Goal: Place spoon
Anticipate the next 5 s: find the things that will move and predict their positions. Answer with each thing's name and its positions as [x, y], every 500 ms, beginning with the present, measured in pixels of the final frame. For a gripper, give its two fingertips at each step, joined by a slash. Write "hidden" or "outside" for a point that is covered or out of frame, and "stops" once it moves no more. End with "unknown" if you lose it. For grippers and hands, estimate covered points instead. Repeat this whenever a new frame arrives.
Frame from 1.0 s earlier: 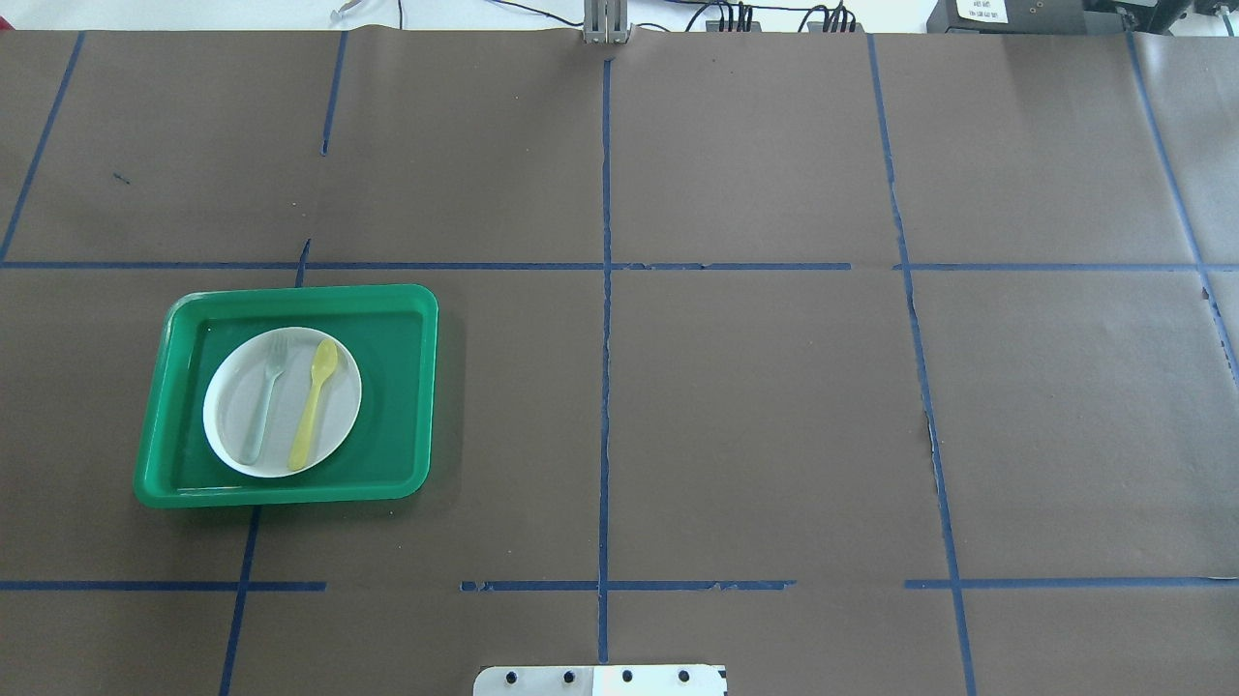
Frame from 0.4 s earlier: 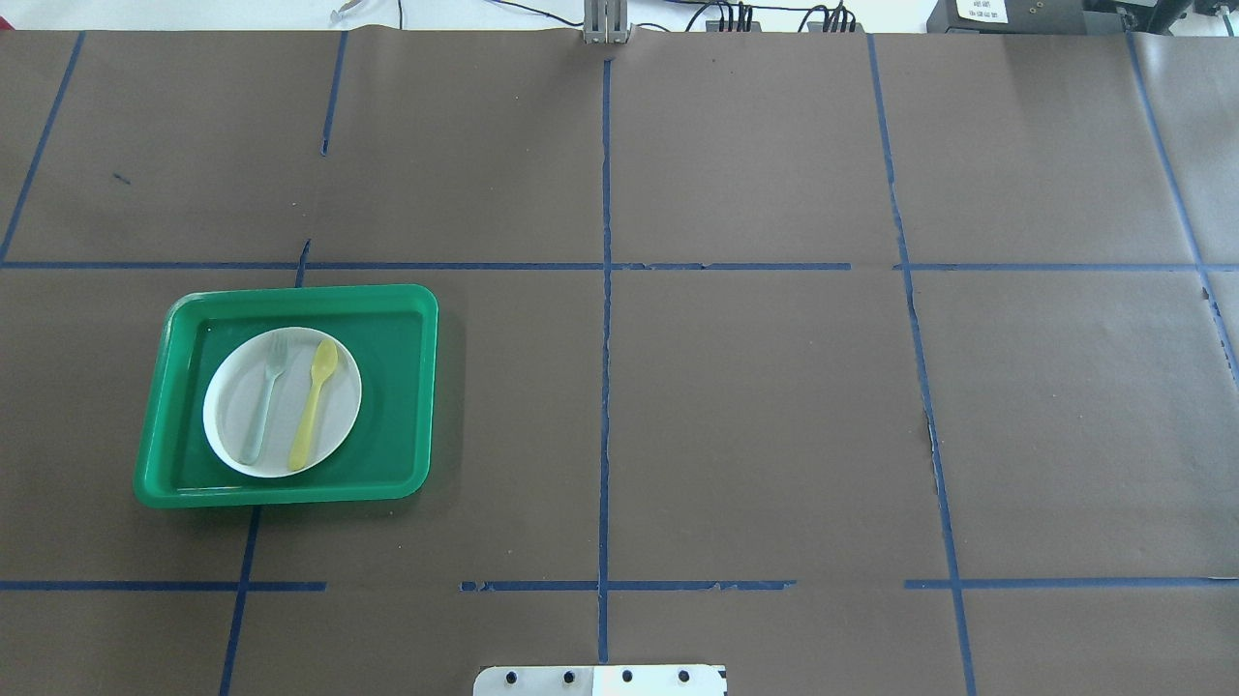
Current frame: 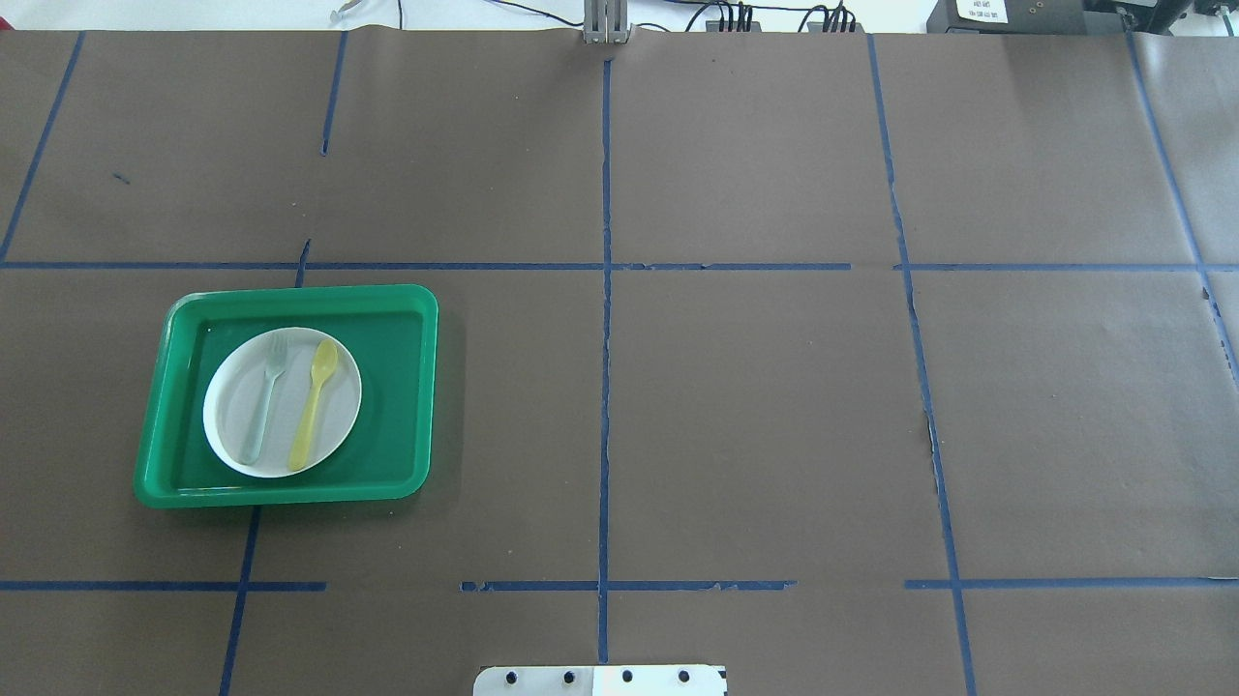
yellow plastic spoon: [314, 400] [314, 400] [314, 400] [314, 400] [314, 400] [315, 400] [308, 400] [333, 387] [390, 389] stops
robot's left gripper: outside [78, 285]/[154, 293] [247, 345]/[316, 347] [284, 376]/[340, 378] [296, 396]/[338, 398] [312, 406]/[327, 407] [307, 403]/[318, 403] [360, 385]/[371, 384] [384, 392]/[403, 390] [314, 358]/[385, 352] [78, 266]/[159, 274]

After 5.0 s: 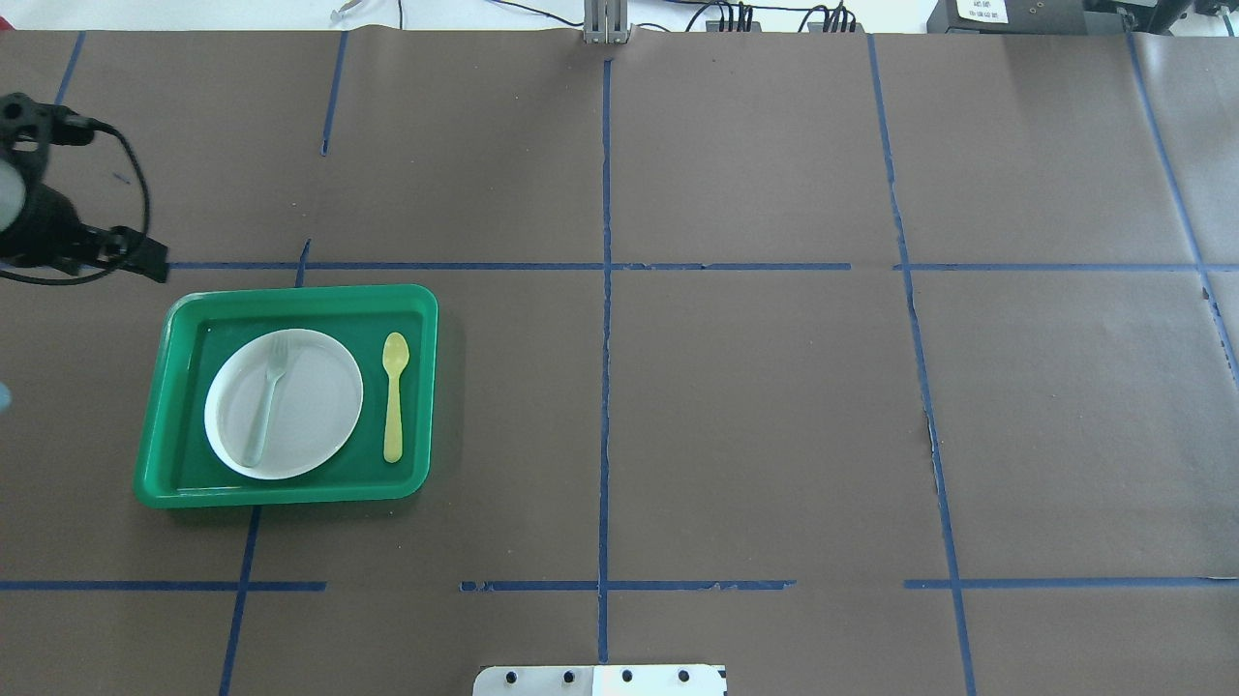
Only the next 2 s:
robot's left gripper: [78, 266]/[159, 274] outside outside stops

